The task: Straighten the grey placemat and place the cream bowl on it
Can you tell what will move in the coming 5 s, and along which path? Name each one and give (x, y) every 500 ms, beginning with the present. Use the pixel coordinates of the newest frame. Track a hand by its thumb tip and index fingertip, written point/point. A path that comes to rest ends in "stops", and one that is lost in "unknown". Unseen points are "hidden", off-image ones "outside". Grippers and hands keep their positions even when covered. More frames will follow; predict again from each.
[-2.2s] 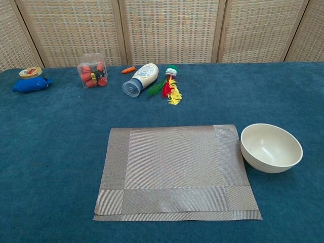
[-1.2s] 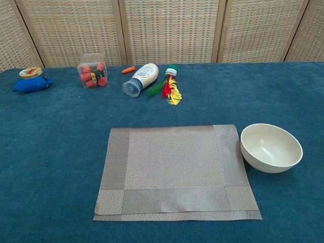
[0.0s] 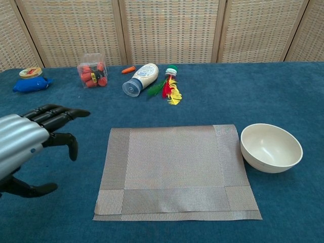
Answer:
grey woven placemat: (176, 173) (176, 173) (176, 172) (178, 171) (179, 171) (179, 171) (178, 170) (174, 165) (164, 152) (156, 148) (154, 146)
left robot hand: (55, 186)/(73, 158) (78, 209)/(92, 188) (93, 215)/(103, 199) (100, 213)/(106, 202) (105, 207)/(109, 202) (104, 203)/(105, 201) (101, 181)/(103, 179) (94, 107)/(96, 103) (85, 66)/(86, 63) (80, 66)/(82, 63) (82, 69)/(84, 65)

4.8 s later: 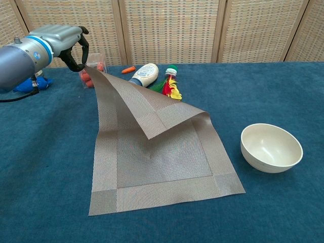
grey woven placemat: (155, 147) (153, 145) (154, 147) (154, 138) (154, 135) (154, 138) stops
left robot hand: (83, 66)/(84, 63) (81, 73)/(82, 69) (76, 82)/(79, 77) (79, 85)/(84, 67) (86, 76)/(87, 42) (21, 71)/(28, 15) outside outside outside outside outside
right robot hand: outside outside outside outside outside outside outside (323, 159)/(305, 120) (294, 176)/(275, 139) (280, 182)/(268, 156) (275, 177)/(278, 158)

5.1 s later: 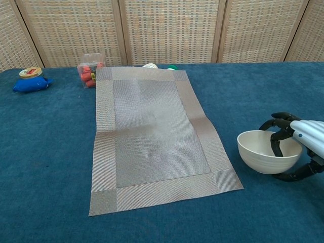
cream bowl: (269, 151) (269, 125) (269, 87) (272, 76) (275, 83) (281, 89) (288, 92) (291, 94) stops
right robot hand: (273, 175)/(280, 158) (271, 149)/(280, 131) (269, 108)/(277, 89) (274, 93)/(279, 76) (279, 99)/(282, 81) (288, 102)/(288, 82) (296, 105)/(291, 85) (283, 110)/(275, 84) (253, 138)/(238, 98) (235, 163)/(213, 111) (248, 179)/(221, 123)

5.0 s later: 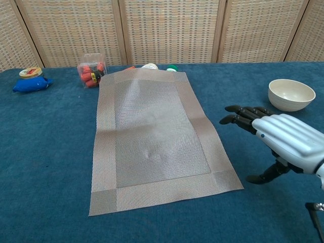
grey woven placemat: (154, 139) (154, 139) (154, 139) (154, 138) (152, 135) (152, 135) (151, 134) (151, 134) (152, 134) (162, 139) (183, 150)
right robot hand: (248, 179)/(221, 123) (247, 194)/(220, 135) (238, 199)/(213, 141) (230, 193)/(209, 141) (222, 182)/(205, 140) (218, 178)/(202, 145) (215, 174)/(206, 153) (213, 168)/(213, 160) (215, 168)/(216, 162) (235, 172)/(235, 165) (275, 175)/(273, 168)

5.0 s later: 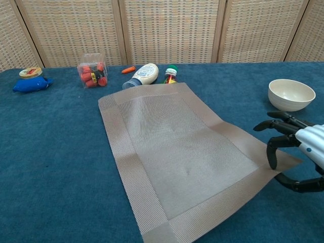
grey woven placemat: (183, 150) (209, 153) (224, 150) (231, 140) (231, 142) (230, 144) stops
left robot hand: outside outside outside outside outside outside (0, 111)/(17, 54) (64, 120)/(90, 71) (101, 136)/(129, 95) (116, 144)/(145, 106) (121, 142)/(147, 111)
right robot hand: (275, 175)/(273, 168) (304, 159)/(300, 151) (309, 131)/(306, 125) (311, 107)/(308, 102) (323, 109)/(310, 71) outside outside outside outside outside outside

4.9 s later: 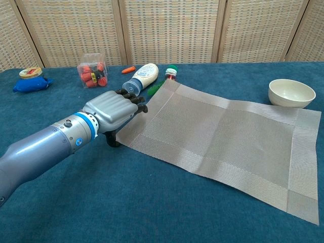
grey woven placemat: (230, 145) (230, 146) (230, 146) (224, 146) (206, 153) (193, 165) (190, 169) (187, 172) stops
left robot hand: (118, 145)/(146, 111) (132, 130)/(152, 112) (135, 126)/(139, 124) (127, 127)/(131, 125) (105, 152)/(110, 149) (92, 188)/(98, 185) (89, 203)/(97, 197) (78, 210)/(103, 185) (35, 189)/(74, 131) (1, 163)/(30, 95) outside

